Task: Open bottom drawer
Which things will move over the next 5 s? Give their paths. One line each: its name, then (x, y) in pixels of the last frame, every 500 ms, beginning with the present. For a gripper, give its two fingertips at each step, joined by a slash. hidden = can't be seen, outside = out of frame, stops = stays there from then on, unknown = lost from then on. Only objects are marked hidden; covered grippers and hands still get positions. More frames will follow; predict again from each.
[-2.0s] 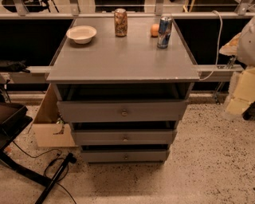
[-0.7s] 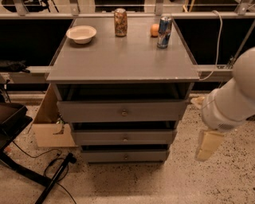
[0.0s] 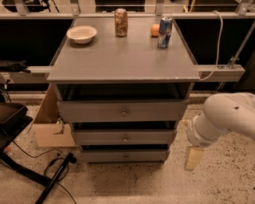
robot gripper with yellow fingers: (182, 122)/(188, 169) (183, 133)/(185, 174) (178, 139)/(180, 177) (172, 144)/(174, 180) (168, 146)/(171, 181) (164, 148)/(167, 181) (157, 151)/(162, 182) (152, 152)/(157, 180) (149, 151)/(153, 178) (147, 149)/(150, 175) (146, 150)/(148, 170)

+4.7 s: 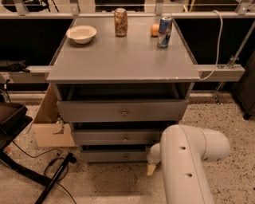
grey wooden drawer with knob: (125, 154) (125, 155) (125, 155) (125, 157) (125, 157) (125, 158) (125, 159) (125, 160) stops
robot gripper with yellow fingers: (146, 149)/(149, 175) (146, 151)/(148, 168) (146, 153)/(147, 161) (147, 157)/(148, 162) (147, 158)/(148, 163) (147, 159)/(149, 165) (147, 160)/(148, 166) (147, 161)/(148, 167) (147, 163)/(148, 168) stops

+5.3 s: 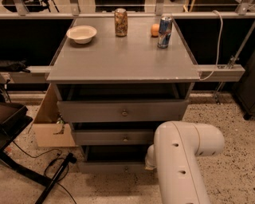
grey wooden drawer with knob: (125, 161) (125, 162) (125, 162) (125, 162) (125, 163) (125, 166) stops
robot gripper with yellow fingers: (147, 164)/(148, 169) (147, 160)/(148, 175) (147, 155)/(148, 182) (146, 159)/(147, 183) (147, 169)/(148, 178) (148, 173)/(149, 180) (148, 175)/(149, 182) stops

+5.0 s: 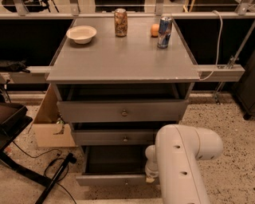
grey wooden drawer with knob: (125, 167) (125, 167) (125, 167) (125, 167) (125, 167) (125, 167) (125, 167) (125, 167) (126, 169) (126, 171) (126, 173)
robot gripper with yellow fingers: (148, 176)/(149, 182) (148, 176)/(149, 182) (148, 172)/(149, 187) (147, 166)/(148, 194) (147, 165)/(148, 196) (147, 159)/(149, 191) (148, 159)/(150, 190) (149, 164)/(151, 193) (150, 171)/(151, 195) (151, 178)/(152, 195) (151, 186)/(152, 195)

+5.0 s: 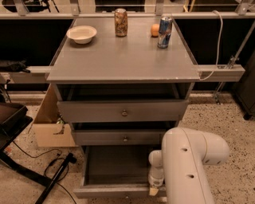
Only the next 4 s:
grey wooden drawer with knob: (126, 173) (126, 175) (126, 177) stops
robot gripper with yellow fingers: (151, 186)/(152, 195) (152, 190)/(153, 199) (154, 196)/(155, 202) (154, 196)/(155, 202) (154, 196)/(155, 202) (154, 190)/(156, 202) (155, 183)/(157, 202) (157, 180)/(161, 202) (162, 176)/(167, 202)

